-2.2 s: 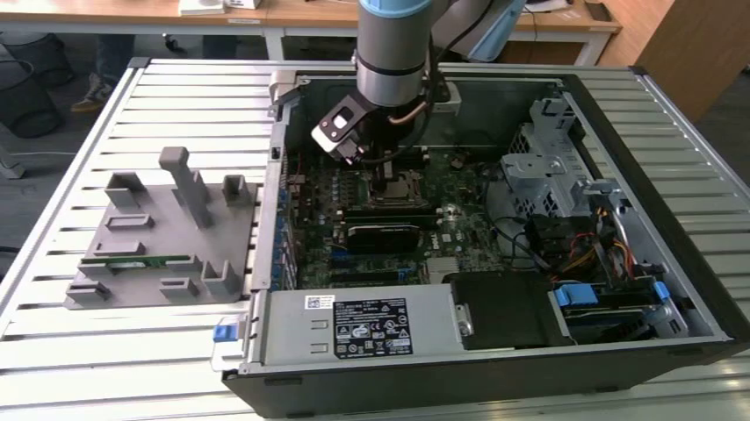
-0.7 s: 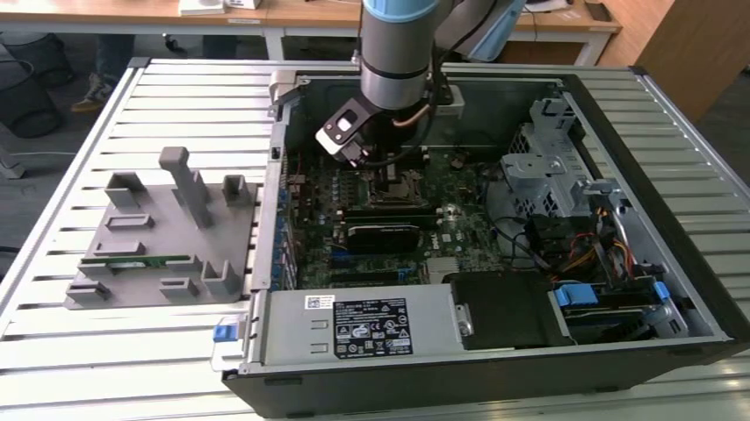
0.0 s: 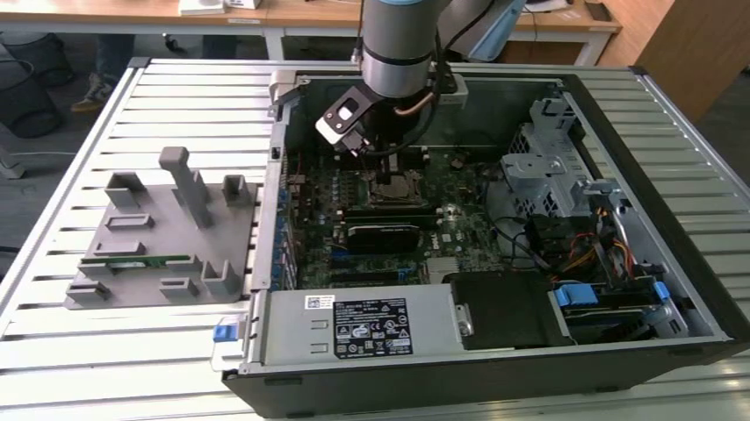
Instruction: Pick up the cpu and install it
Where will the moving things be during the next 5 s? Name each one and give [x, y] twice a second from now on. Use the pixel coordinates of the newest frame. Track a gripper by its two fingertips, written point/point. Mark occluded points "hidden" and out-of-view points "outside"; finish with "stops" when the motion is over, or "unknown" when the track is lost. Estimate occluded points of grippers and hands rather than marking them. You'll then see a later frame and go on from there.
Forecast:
gripper: [382, 188]/[382, 187] [384, 185]/[384, 185] [388, 185]/[388, 185] [391, 185]/[391, 185] [392, 185]/[392, 185] [393, 184]/[392, 184] [393, 179]/[393, 179] [394, 173]/[394, 172] [395, 163]/[395, 162] stops

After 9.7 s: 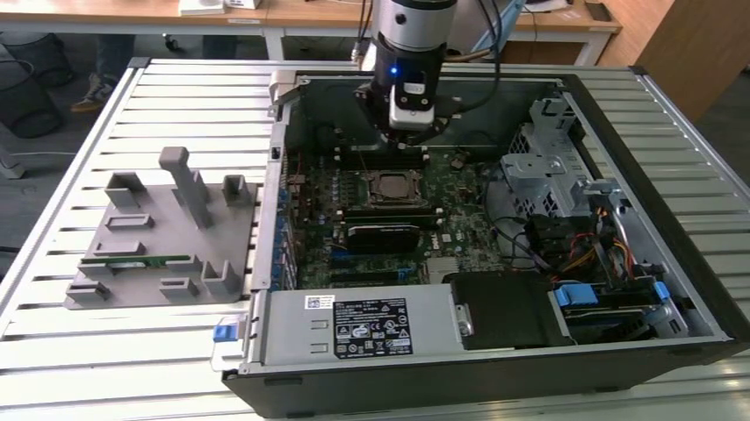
gripper: [393, 161]/[392, 160] [393, 161]/[392, 161] [393, 161]/[392, 161] [393, 162]/[392, 161] [393, 162]/[392, 162] [394, 162]/[393, 162] [394, 162]/[393, 162] [392, 162]/[391, 162] [381, 163]/[380, 163] [374, 163]/[373, 163] [366, 164]/[365, 164]

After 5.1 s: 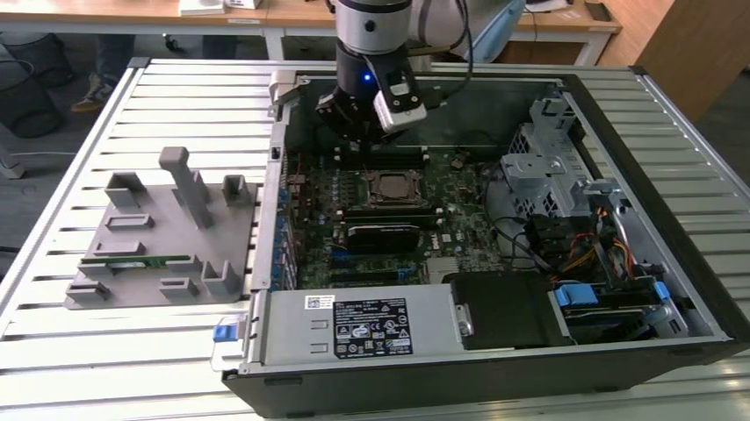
gripper: [365, 164]/[365, 164] [362, 164]/[361, 164] [358, 163]/[357, 163] [355, 162]/[354, 162] [355, 160]/[354, 160] [353, 160]/[352, 160] [350, 160]/[349, 159] [349, 158]/[348, 158] [349, 157]/[348, 157] stops

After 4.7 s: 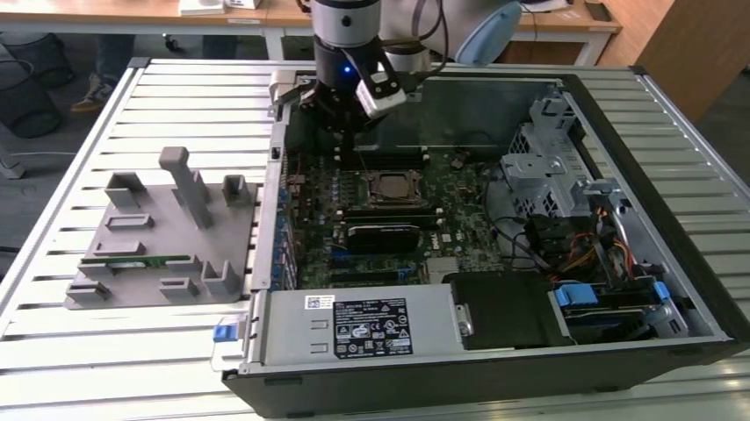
metal CPU socket lever: [362, 161] [364, 161] [367, 161] [372, 161] [378, 162] [383, 163] stops
gripper: [349, 153]/[348, 153] [350, 152]/[349, 152] [359, 152]/[358, 152] [372, 152]/[371, 152] [375, 148]/[374, 148] [375, 150]/[374, 150] [377, 152]/[376, 152] [379, 153]/[379, 153] [383, 154]/[382, 154] stops

